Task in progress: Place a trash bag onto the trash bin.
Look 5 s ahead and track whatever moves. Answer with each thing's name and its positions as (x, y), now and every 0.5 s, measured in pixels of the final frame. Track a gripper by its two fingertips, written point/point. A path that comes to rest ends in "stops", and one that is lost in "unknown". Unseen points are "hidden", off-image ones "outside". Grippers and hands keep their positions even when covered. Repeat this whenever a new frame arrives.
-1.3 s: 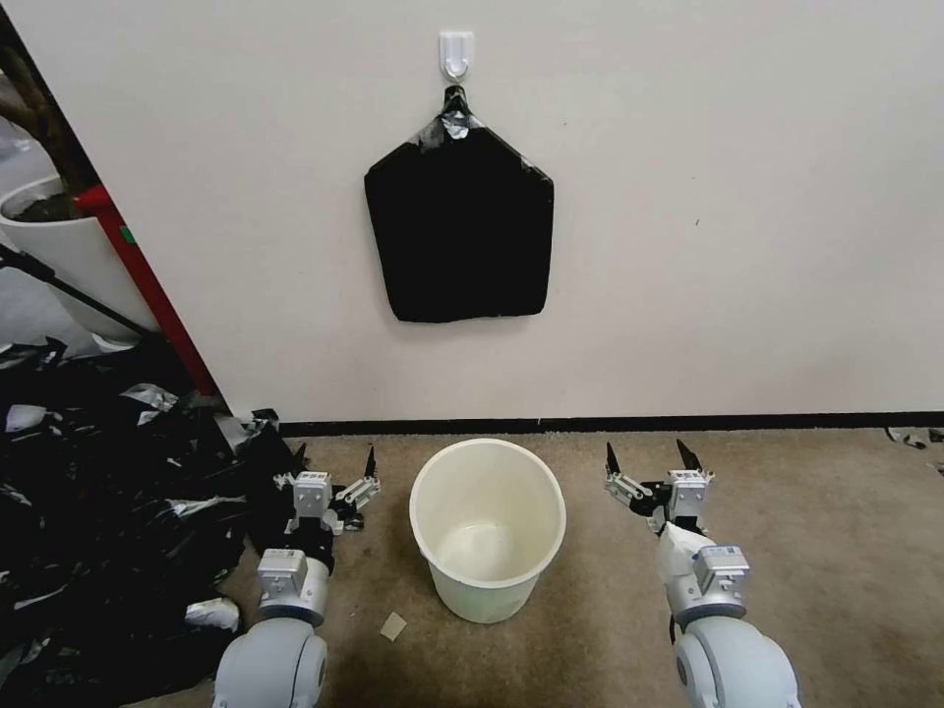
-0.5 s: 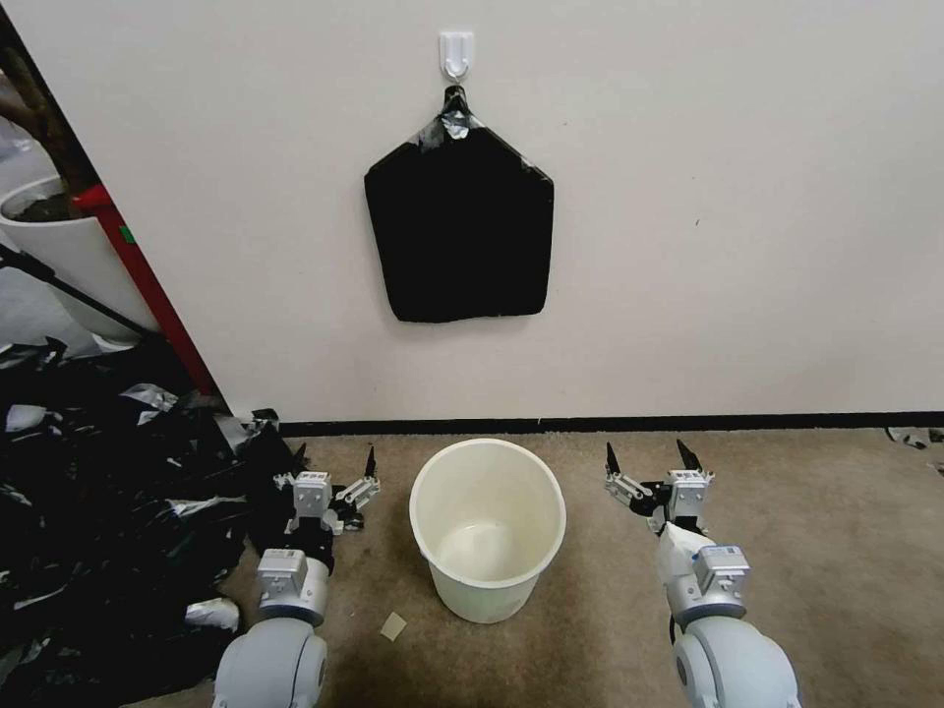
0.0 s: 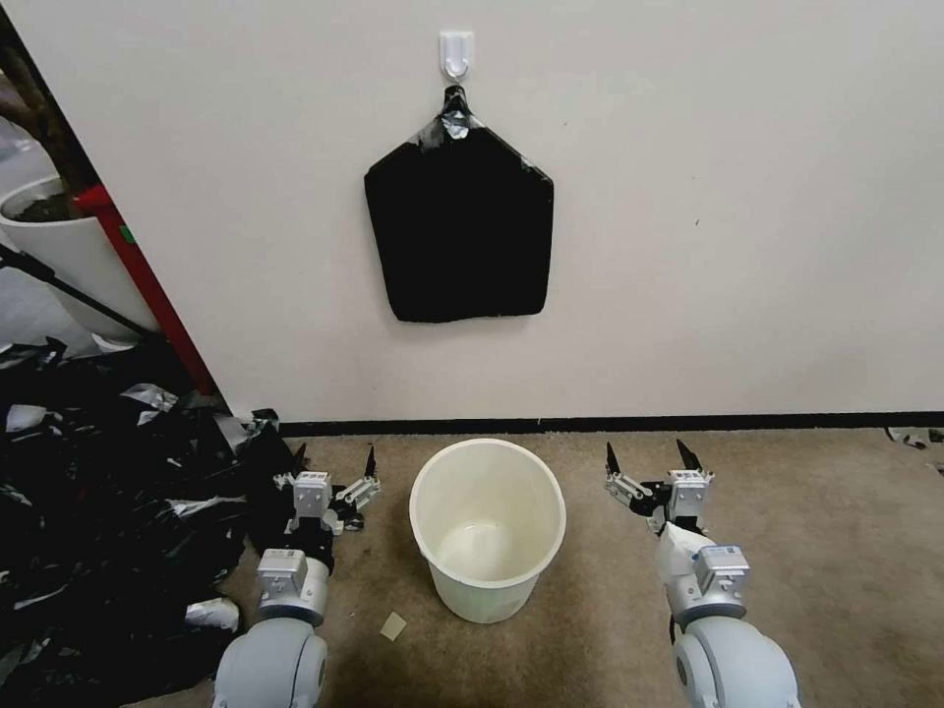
robot's left gripper: (307, 448)/(373, 450) (307, 448)/(373, 450) (285, 421)/(357, 417) (279, 416)/(350, 413) (288, 427)/(356, 420) (267, 438)/(336, 429) (256, 444)/(325, 436) (253, 449)/(323, 441) stops
robot's right gripper: (678, 444)/(609, 446) (683, 435)/(614, 436) (699, 389)/(622, 394) (647, 377)/(587, 376) (555, 261)/(517, 242) (470, 176)/(441, 141) (451, 124)/(421, 82) (453, 105)/(435, 77) (452, 99)/(444, 88) (453, 104)/(453, 104) (471, 138)/(470, 138)

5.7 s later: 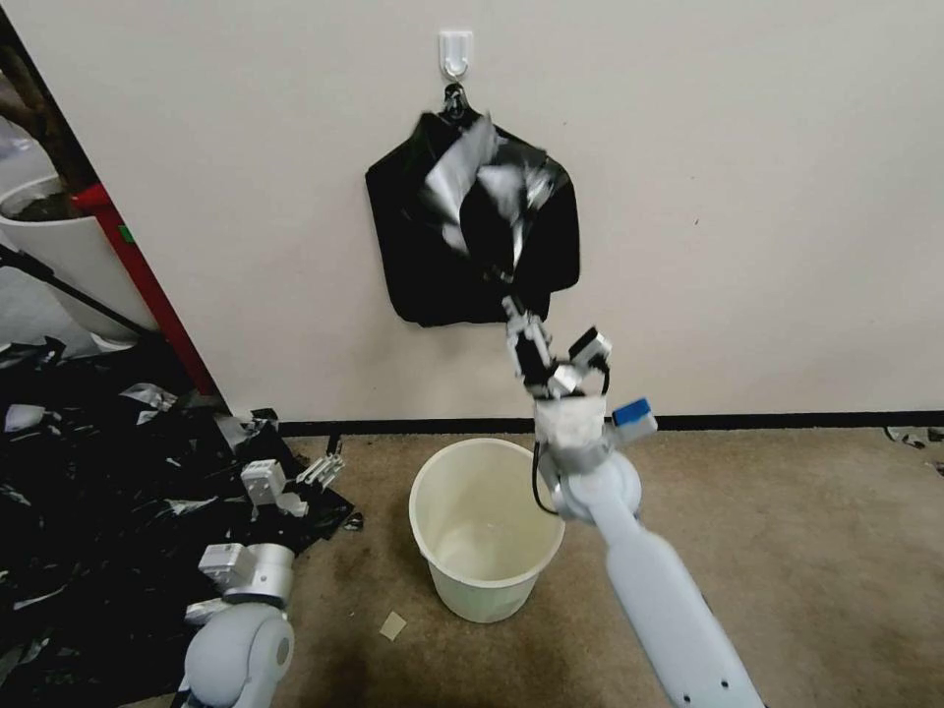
black trash bag: (488, 211) (477, 231) (469, 240) (471, 238) (470, 237) (471, 237) (468, 236) (463, 234) (462, 235) stops
robot's left gripper: (275, 435)/(337, 427) (309, 321)/(374, 340) (330, 235)/(403, 284) (383, 220)/(446, 277) (388, 217)/(448, 278) (400, 231)/(429, 259) (419, 245)/(419, 245) (429, 252)/(429, 252) (433, 254)/(433, 254) (430, 255)/(431, 255) (424, 252)/(424, 252)
robot's right gripper: (494, 271)/(494, 272) (471, 331)/(471, 331) (461, 338)/(461, 338) (451, 311)/(451, 312) (441, 314)/(440, 314) (440, 315)/(440, 315) (493, 302)/(479, 311) (589, 227)/(532, 253) (563, 211)/(504, 266) (561, 206)/(514, 268) (531, 222)/(514, 258)

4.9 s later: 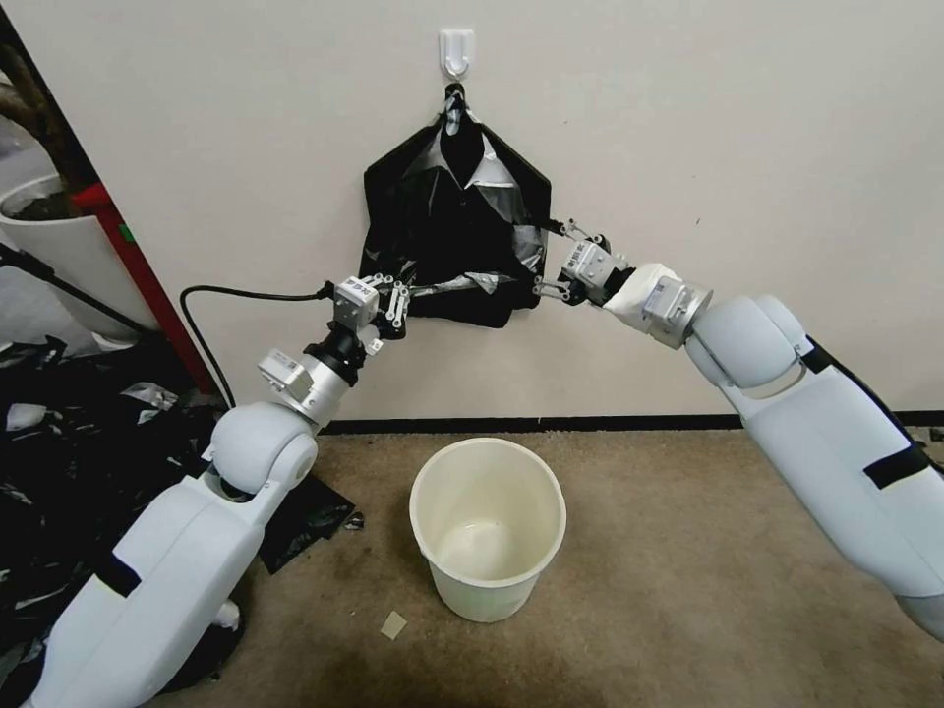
black trash bag: (454, 237) (457, 235) (464, 263) (474, 317) (482, 360) (489, 372) (489, 393) (489, 464) (499, 487) (497, 505) (494, 530)
robot's left gripper: (425, 253)/(425, 253) (418, 251)/(418, 251) (395, 292)/(395, 293) (416, 303)/(416, 303) (440, 352)/(441, 352) (442, 342)/(442, 342) (422, 353)/(423, 353) (440, 424)/(441, 424) (462, 482)/(462, 482) (433, 507)/(434, 507) (434, 560)/(434, 560)
robot's right gripper: (531, 221)/(509, 262) (534, 246)/(532, 249) (533, 310)/(532, 310) (527, 323)/(527, 323) (537, 354)/(537, 354) (539, 352)/(539, 352) (539, 340)/(539, 340) (540, 419)/(540, 419) (566, 482)/(565, 482) (594, 536)/(593, 536) (578, 573)/(578, 573)

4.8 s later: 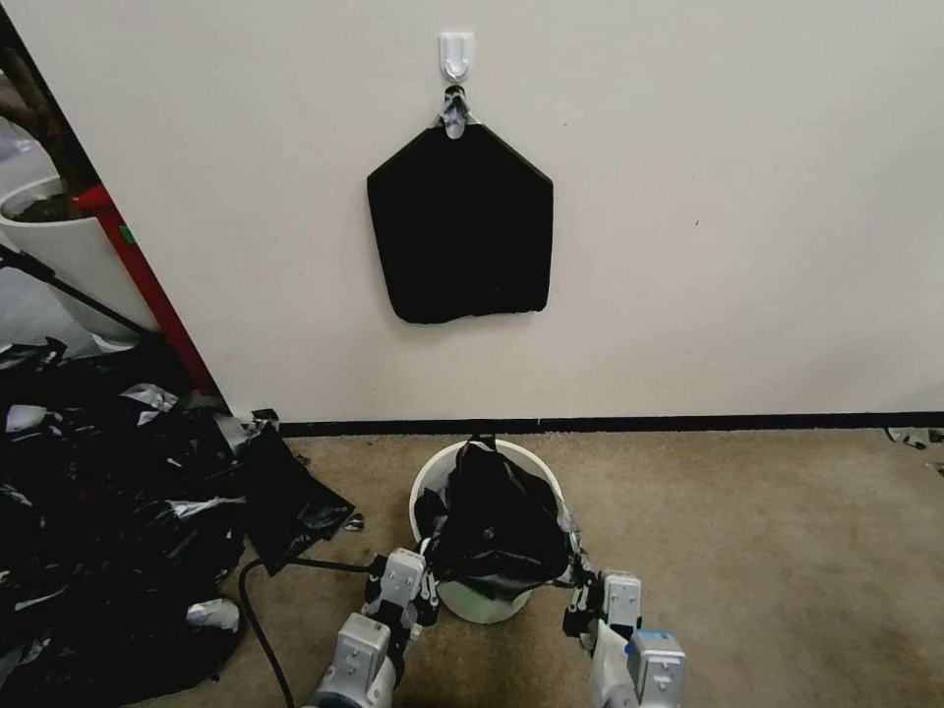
black trash bag: (494, 527) (493, 535) (493, 533) (492, 517) (490, 539) (489, 548) (489, 555) stops
robot's left gripper: (431, 543)/(431, 543) (430, 568)/(430, 568) (438, 546)/(439, 546) (411, 545)/(411, 545) (408, 581)/(409, 581) (413, 584)/(414, 584) (418, 573)/(419, 573) (392, 580)/(418, 584) (363, 575)/(425, 590) (357, 547)/(419, 577) (342, 488)/(403, 522)
robot's right gripper: (579, 565)/(579, 565) (578, 573)/(578, 573) (569, 554)/(569, 554) (573, 563)/(573, 564) (573, 580)/(573, 580) (570, 576)/(570, 577) (574, 571)/(574, 571) (593, 586)/(557, 593) (609, 586)/(538, 601) (617, 553)/(542, 568) (611, 472)/(541, 484)

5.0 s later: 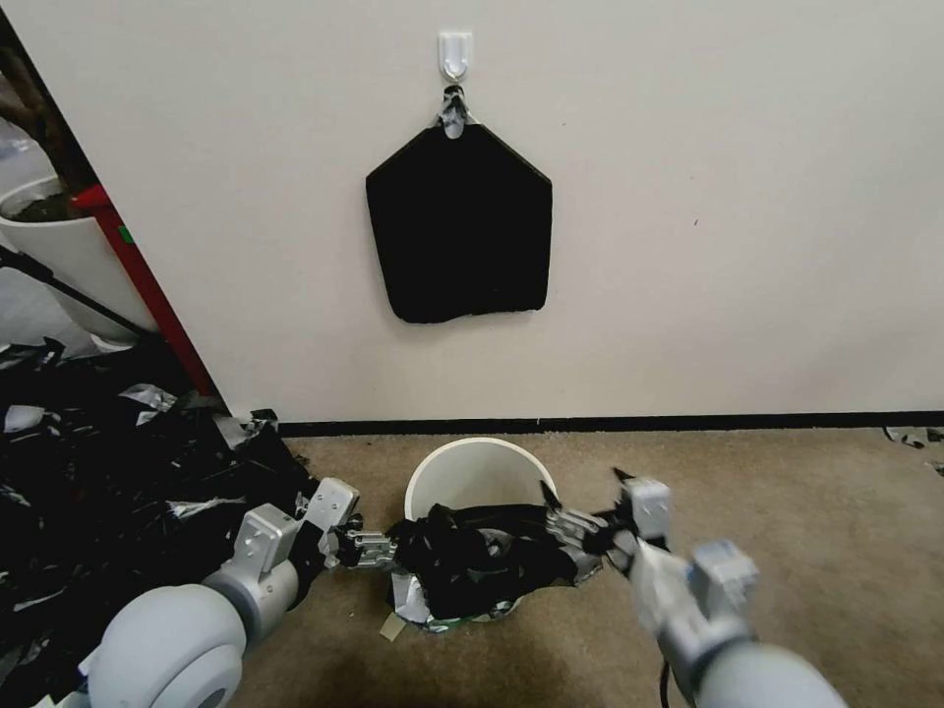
black trash bag: (487, 562) (488, 563) (489, 565) (490, 554) (492, 522) (490, 504) stops
white trash bin: (482, 528) (482, 528) (482, 528) (495, 521) (523, 511) (534, 505) stops
robot's left gripper: (342, 488)/(403, 522) (352, 499)/(416, 531) (360, 505)/(425, 536) (363, 500)/(429, 529) (363, 494)/(429, 521) (358, 493)/(424, 518) (348, 488)/(413, 509) (304, 441)/(367, 446) (309, 451)/(366, 447) (378, 492)/(422, 470) (433, 500)/(481, 482)
robot's right gripper: (611, 472)/(541, 484) (552, 437)/(506, 458) (533, 451)/(507, 466) (549, 474)/(544, 475) (595, 490)/(591, 487) (599, 511)/(595, 507) (626, 480)/(602, 464) (526, 464)/(465, 490) (532, 474)/(486, 490) (523, 470)/(513, 473) (529, 462)/(529, 462)

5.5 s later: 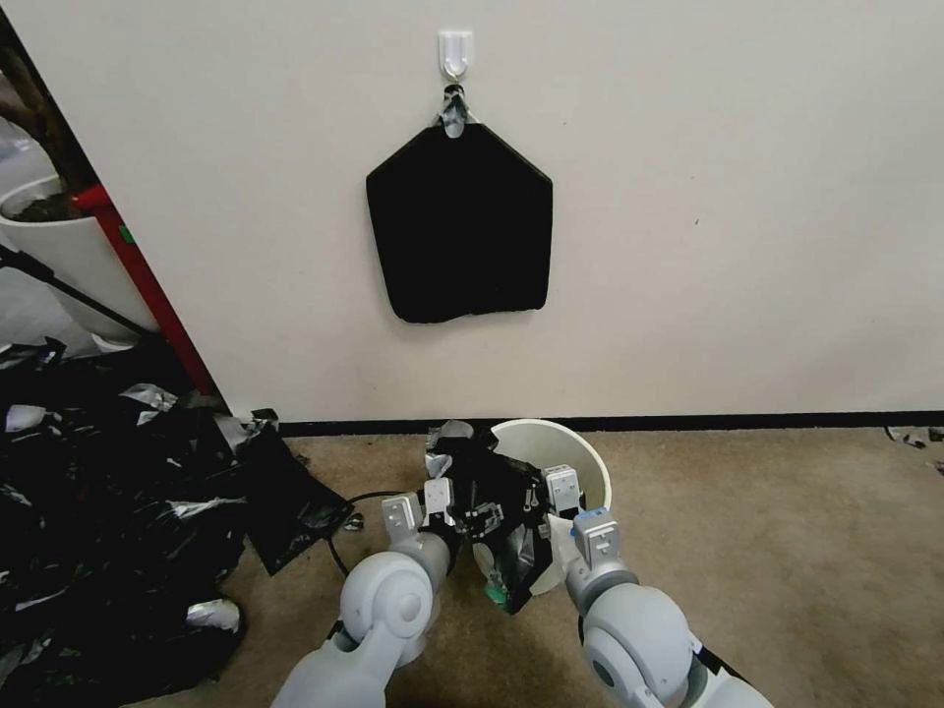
black trash bag: (491, 504) (493, 506) (497, 484) (503, 463) (499, 467) (499, 451) (497, 444) (493, 459) (490, 442) (485, 432) (487, 414)
white trash bin: (537, 504) (530, 517) (513, 526) (499, 512) (491, 482) (491, 455) (491, 441) (488, 450) (486, 438) (482, 429) (481, 412)
robot's left gripper: (457, 510)/(502, 501) (462, 523)/(480, 522) (449, 498)/(451, 498) (442, 469)/(444, 469) (437, 427)/(438, 427) (438, 416)/(440, 416) (433, 419)/(434, 419) (430, 420)/(432, 420) (425, 422)/(427, 422) (421, 415)/(422, 414) (420, 403)/(421, 402)
robot's right gripper: (527, 466)/(526, 466) (537, 458)/(537, 458) (551, 426)/(551, 426) (601, 448)/(601, 448) (555, 531)/(554, 531) (543, 522)/(541, 522) (587, 521)/(553, 523) (610, 530)/(545, 536) (610, 478)/(554, 467) (583, 443)/(515, 476) (551, 462)/(500, 513)

